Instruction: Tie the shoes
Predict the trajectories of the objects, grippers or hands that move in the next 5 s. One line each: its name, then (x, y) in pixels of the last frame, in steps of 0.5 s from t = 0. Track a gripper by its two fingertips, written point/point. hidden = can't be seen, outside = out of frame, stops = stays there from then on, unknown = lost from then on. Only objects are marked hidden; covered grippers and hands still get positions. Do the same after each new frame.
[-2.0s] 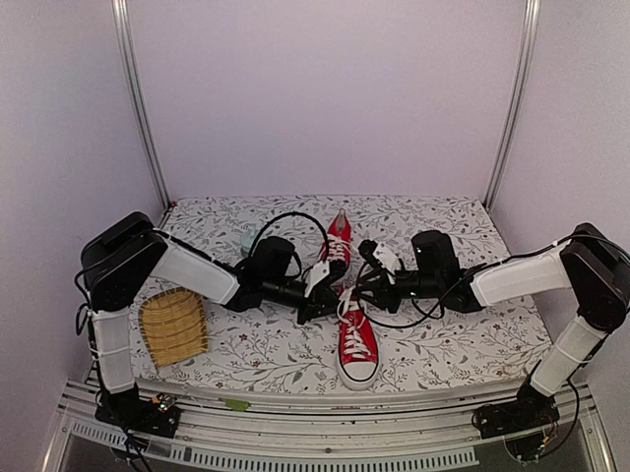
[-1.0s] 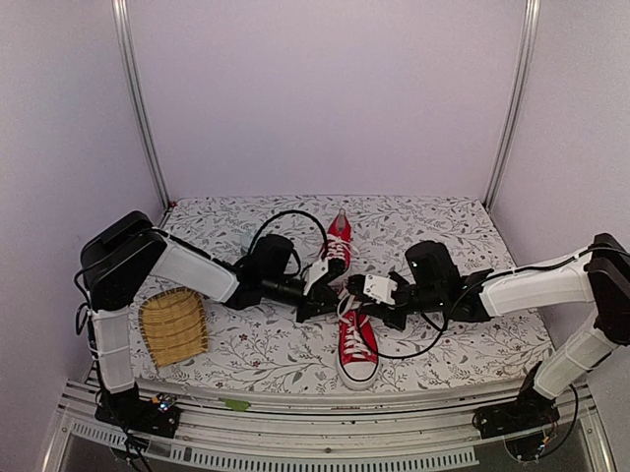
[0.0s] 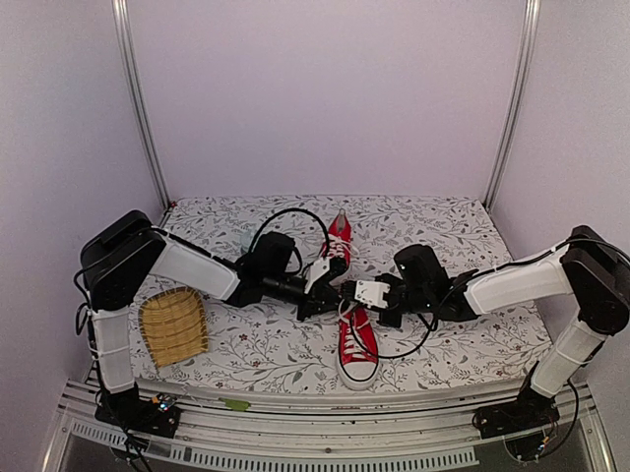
white shoelace: (352, 327) (354, 327) (355, 327) (356, 326) (356, 325) (360, 315) (355, 321) (353, 325) (352, 325) (355, 330) (354, 334)
robot's left gripper: (346, 305)/(346, 305) (327, 283)/(331, 305) (307, 310)/(308, 322) (330, 321)/(330, 342) (333, 318)/(333, 318) (303, 309)/(303, 309) (254, 303)/(254, 303) (244, 302)/(244, 302) (239, 303)/(239, 303) (303, 319)/(304, 320) (334, 334)/(334, 334)
robot's right gripper: (358, 304)/(358, 303) (360, 308)/(360, 308) (368, 307)/(368, 306) (372, 306)/(373, 306) (374, 302)/(374, 302) (421, 284)/(421, 284) (442, 308)/(442, 308) (462, 319)/(462, 319) (465, 325)/(465, 325) (410, 327)/(410, 327) (375, 342)/(376, 342)

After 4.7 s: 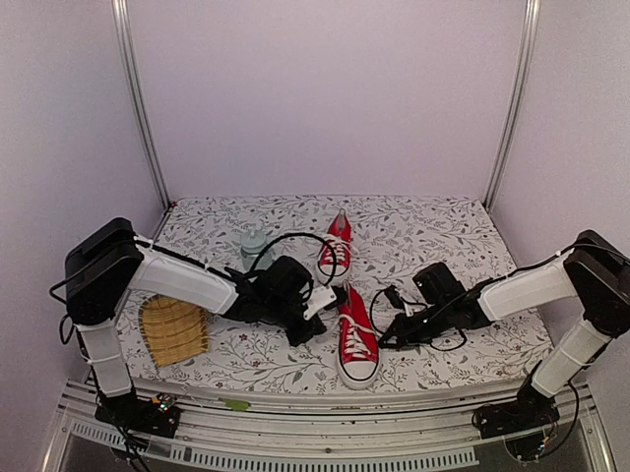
white shoelace: (356, 336) (352, 331) (348, 327) (343, 316) (343, 317) (348, 327) (349, 328) (350, 329) stops
robot's left gripper: (324, 331)/(324, 331) (331, 332)/(331, 332) (315, 274)/(315, 274) (316, 260)/(316, 260) (316, 258)/(316, 258) (316, 325)/(316, 328) (317, 302)/(317, 320) (341, 288)/(341, 300) (339, 298)/(339, 298) (343, 295)/(343, 295) (344, 294)/(344, 299)
robot's right gripper: (381, 343)/(381, 343) (375, 342)/(376, 342) (392, 316)/(397, 315) (353, 314)/(361, 301) (333, 298)/(334, 296) (341, 295)/(341, 294) (341, 298)/(341, 298) (340, 298)/(340, 298) (345, 306)/(349, 292) (336, 315)/(344, 296) (341, 307)/(341, 306)

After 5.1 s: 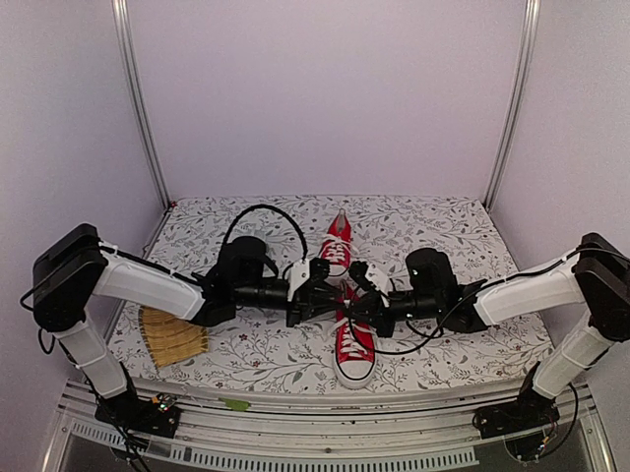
robot's left gripper: (341, 294)/(342, 304) (344, 298)/(343, 314) (347, 307)/(347, 307) (338, 307)/(338, 307) stops
robot's right gripper: (344, 312)/(344, 312) (344, 319)/(344, 318) (343, 320)/(344, 314) (369, 323)/(379, 316) (372, 356)/(384, 352) (380, 348)/(390, 343) (382, 358)/(394, 353) (378, 357)/(387, 352) (376, 353)/(386, 347) (377, 360)/(387, 354) (392, 342)/(392, 342)

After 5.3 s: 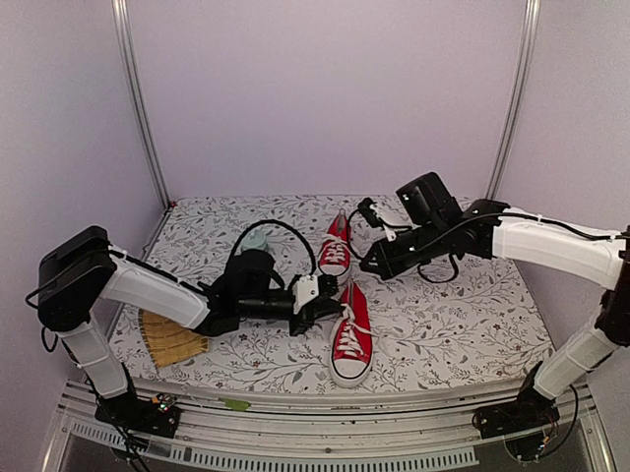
white shoelace: (349, 332) (349, 332) (349, 332) (348, 330) (344, 319) (348, 330) (348, 331) (348, 334) (347, 335) stops
robot's left gripper: (343, 309)/(343, 309) (341, 311)/(341, 311) (340, 312)/(340, 312) (342, 312)/(342, 312) (340, 316)/(340, 316) (339, 311)/(339, 311) (339, 310)/(339, 310) (339, 310)/(339, 310) (328, 293)/(338, 329) (287, 294)/(301, 306) (278, 313)/(287, 321)
robot's right gripper: (361, 268)/(361, 268) (383, 335)/(393, 330) (383, 354)/(389, 350) (370, 297)/(371, 297) (295, 263)/(301, 260) (324, 269)/(334, 264) (345, 321)/(352, 309) (339, 318)/(341, 313) (341, 315)/(341, 315) stops

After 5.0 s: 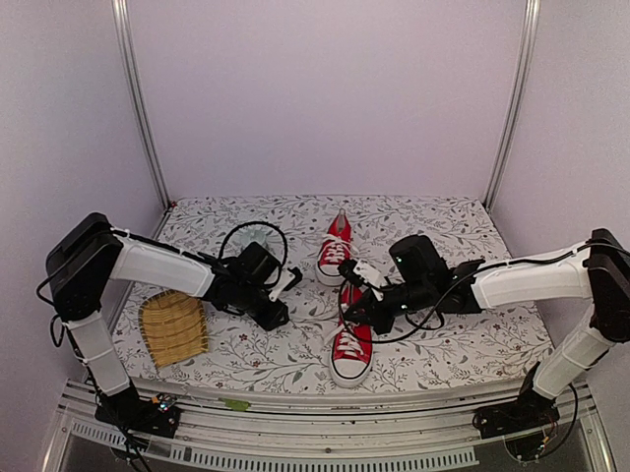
robot's left gripper: (278, 314)/(287, 322) (283, 321)/(283, 321) (309, 330)/(309, 330) (353, 334)/(353, 334) (390, 347)/(390, 347) (405, 339)/(400, 354) (368, 311)/(365, 326) (320, 300)/(322, 319) (329, 305)/(330, 334) (335, 303)/(335, 331) (337, 305)/(338, 333)
robot's right gripper: (345, 315)/(345, 315) (345, 312)/(345, 312) (350, 305)/(350, 305) (349, 301)/(349, 301) stops

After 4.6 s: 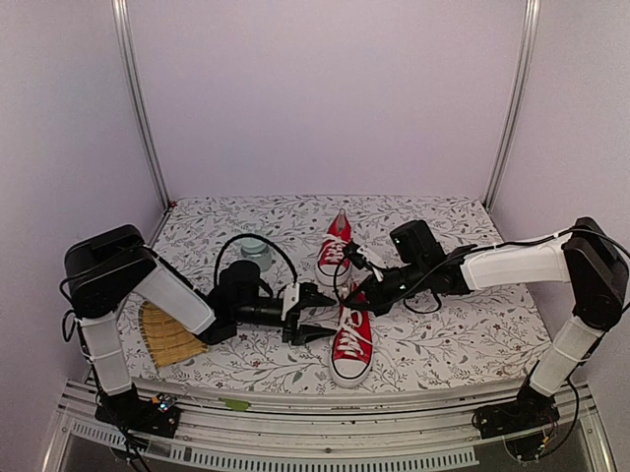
robot's left gripper: (335, 303)/(335, 332) (338, 305)/(338, 332) (342, 308)/(343, 331) (347, 309)/(348, 318) (347, 315)/(347, 317) (347, 315)/(347, 317) (347, 315)/(347, 317) (347, 313)/(348, 320) (349, 314)/(349, 322) (352, 316)/(352, 316) (351, 316)/(351, 316)
robot's right gripper: (346, 302)/(346, 302) (345, 302)/(345, 302) (344, 302)/(345, 302) (340, 301)/(341, 301) (356, 294)/(362, 286) (366, 318)/(370, 316) (360, 318)/(363, 315) (356, 316)/(356, 315) (354, 316)/(354, 316) (355, 319)/(358, 314) (361, 313)/(363, 311)

